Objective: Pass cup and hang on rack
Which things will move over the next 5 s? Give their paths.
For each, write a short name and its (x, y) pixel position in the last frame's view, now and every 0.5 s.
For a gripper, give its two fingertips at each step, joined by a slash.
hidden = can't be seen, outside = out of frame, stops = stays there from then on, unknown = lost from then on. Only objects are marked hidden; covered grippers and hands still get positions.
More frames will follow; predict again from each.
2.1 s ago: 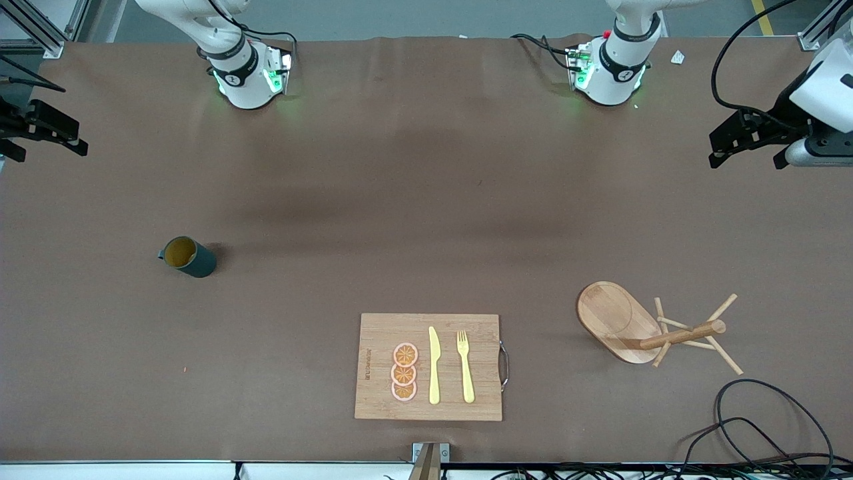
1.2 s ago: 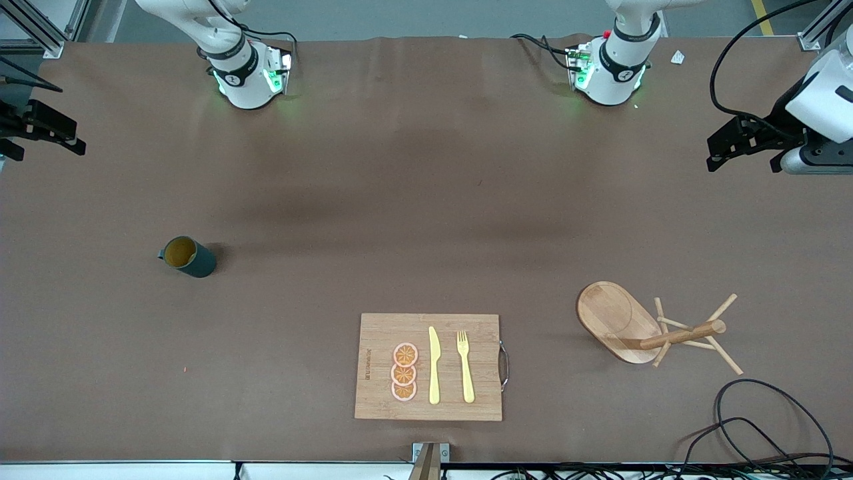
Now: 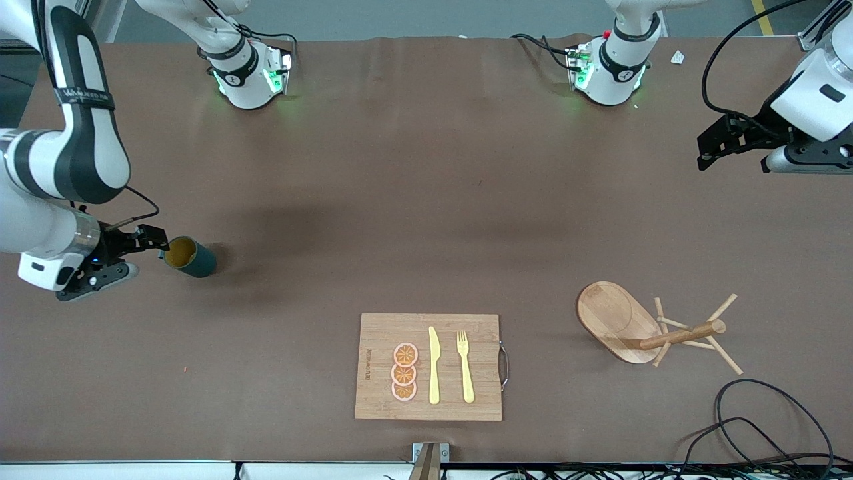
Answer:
dark teal cup: (189, 257) (189, 257) (189, 257) (189, 257) (194, 252) (226, 246) (283, 237) (345, 227) (393, 218) (427, 216) (433, 219)
robot's left gripper: (702, 166)/(760, 168) (705, 166)/(763, 168) (702, 170)/(760, 172) (699, 175)/(756, 178) (697, 186)/(753, 189) (687, 200)/(742, 203) (695, 199)/(751, 202) stops
robot's right gripper: (124, 263)/(164, 247) (138, 278)/(169, 254) (152, 276)/(181, 252) (167, 270)/(180, 258) (176, 261)/(177, 260) (203, 250)/(204, 249) (268, 235)/(270, 235) (329, 221)/(331, 221) (380, 210)/(381, 210) (414, 213)/(416, 213) (417, 216)/(419, 216)

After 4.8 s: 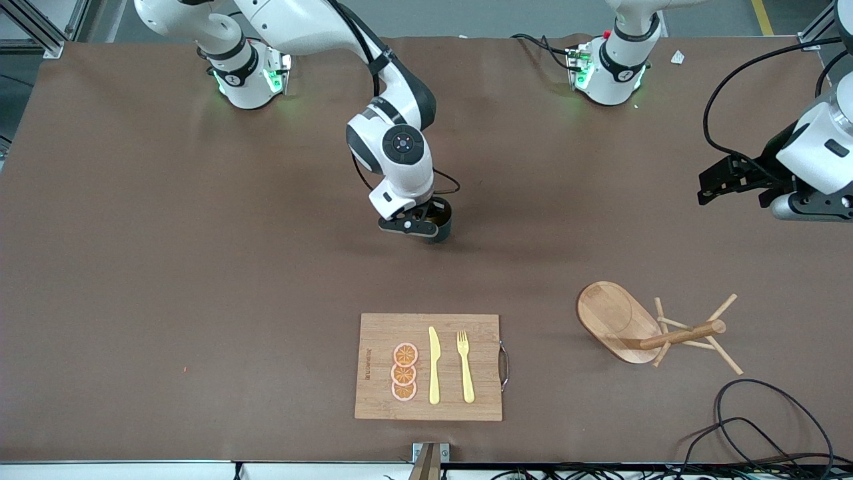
robot's left gripper: (702, 200)/(758, 203) (682, 200)/(737, 204) (605, 217)/(655, 221) (580, 224)/(630, 226) (525, 224)/(570, 218) (495, 213)/(536, 199) (442, 199)/(478, 179) (400, 197)/(429, 176) (389, 202)/(412, 181) (400, 205)/(420, 183) (408, 209)/(425, 190)
robot's right gripper: (419, 217)/(420, 217) (416, 213)/(418, 213) (415, 213)/(417, 213) (403, 211)/(428, 215) (389, 205)/(425, 209) (290, 230)/(331, 227) (160, 246)/(206, 246) (96, 243)/(144, 245) (61, 237)/(111, 238) (63, 232)/(113, 233) (58, 227)/(109, 227)

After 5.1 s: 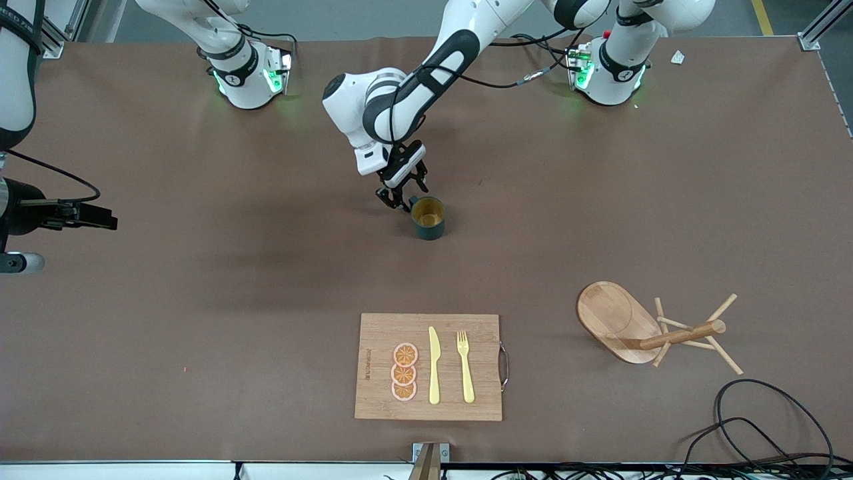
dark teal cup: (428, 217) (428, 217) (425, 219) (437, 228) (501, 246) (585, 282) (625, 311) (616, 319) (626, 314) (639, 316) (653, 318)
robot's left gripper: (408, 209)/(424, 191) (414, 208)/(423, 197) (414, 206)/(419, 200) (417, 212)/(423, 206) (477, 224)/(482, 216) (573, 266)/(575, 256) (620, 293)/(620, 282) (615, 305)/(615, 294) (627, 301)/(627, 291) (641, 296)/(641, 286) (664, 302)/(663, 292)
robot's right gripper: (63, 224)/(113, 224) (69, 225)/(120, 223) (65, 217)/(116, 215) (55, 168)/(108, 166) (53, 167)/(106, 164) (43, 150)/(98, 147) (45, 147)/(100, 144) (45, 147)/(101, 143) (34, 148)/(91, 146) (32, 150)/(88, 148) (40, 150)/(95, 147)

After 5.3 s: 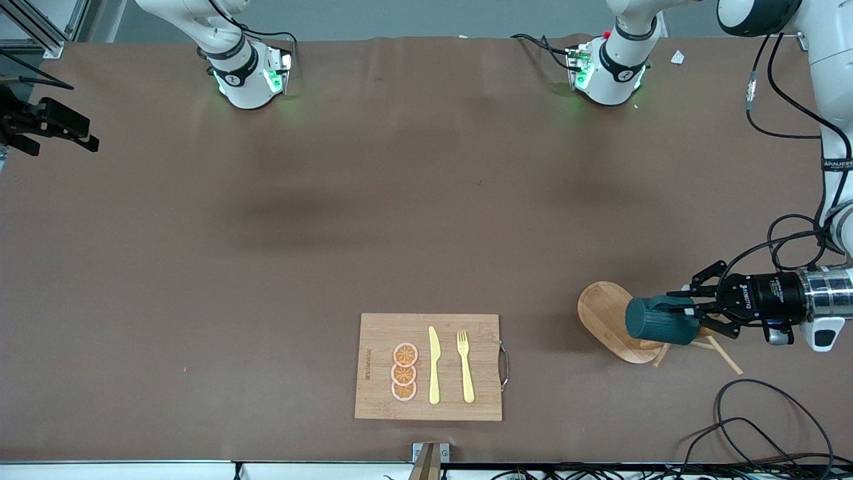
robot's left gripper: (669, 308)/(668, 297) (672, 309)/(670, 299) (679, 317)/(674, 292) (702, 328)/(690, 281) (707, 286)/(708, 243) (716, 255)/(759, 234) (750, 215)/(808, 208) (770, 161)/(829, 152) (734, 125)/(791, 118) (719, 126)/(774, 121) (718, 139)/(773, 134)

